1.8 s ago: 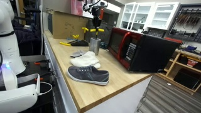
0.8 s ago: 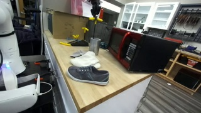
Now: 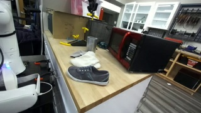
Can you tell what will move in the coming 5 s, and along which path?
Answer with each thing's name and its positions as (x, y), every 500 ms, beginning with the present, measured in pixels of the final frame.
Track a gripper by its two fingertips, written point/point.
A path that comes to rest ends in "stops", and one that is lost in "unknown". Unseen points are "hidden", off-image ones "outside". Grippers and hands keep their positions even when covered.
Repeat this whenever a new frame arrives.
yellow T-handle hex key: (91, 25) (90, 24) (89, 26) (87, 29) (86, 30) (85, 30) (83, 31) (84, 31) (84, 30) (84, 30) (83, 33)
gripper: (93, 16)/(92, 17) (92, 16)/(91, 16) (89, 20)/(87, 21) (89, 21)/(87, 21) (87, 26)/(86, 26) (86, 23)/(85, 23) (83, 22)/(83, 23) (84, 23)/(84, 24) (84, 22)/(84, 22) (83, 22)/(83, 23) (82, 26)/(82, 26)

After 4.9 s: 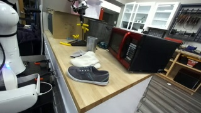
gripper: (82, 26)/(82, 26) (82, 27)/(82, 28) (82, 27)/(82, 28) (82, 27)/(82, 28) (82, 27)/(82, 28) (81, 27)/(81, 27) (79, 27)/(80, 27) (82, 26)/(82, 26) (83, 24)/(82, 25) (82, 22)/(81, 22) (82, 21)/(81, 21)

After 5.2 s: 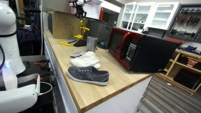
yellow T-handle hex key: (82, 30) (85, 32) (85, 32) (84, 31) (84, 33) (84, 34) (84, 34) (83, 34) (84, 34) stops
gripper: (83, 22)/(82, 22) (88, 24)/(86, 25) (87, 24)/(85, 24) (86, 22)/(84, 22) (86, 25)/(85, 25) (86, 26)/(85, 26) (86, 26)/(85, 27) (85, 26)/(83, 27) (87, 27)/(85, 27) stops

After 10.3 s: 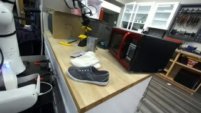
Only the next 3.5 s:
gripper: (87, 28)/(86, 29) (89, 30)/(85, 31) (89, 27)/(85, 29) (91, 22)/(86, 24) (93, 20)/(85, 21) (90, 19)/(82, 20) (82, 16)/(75, 17) (72, 13)/(67, 13)

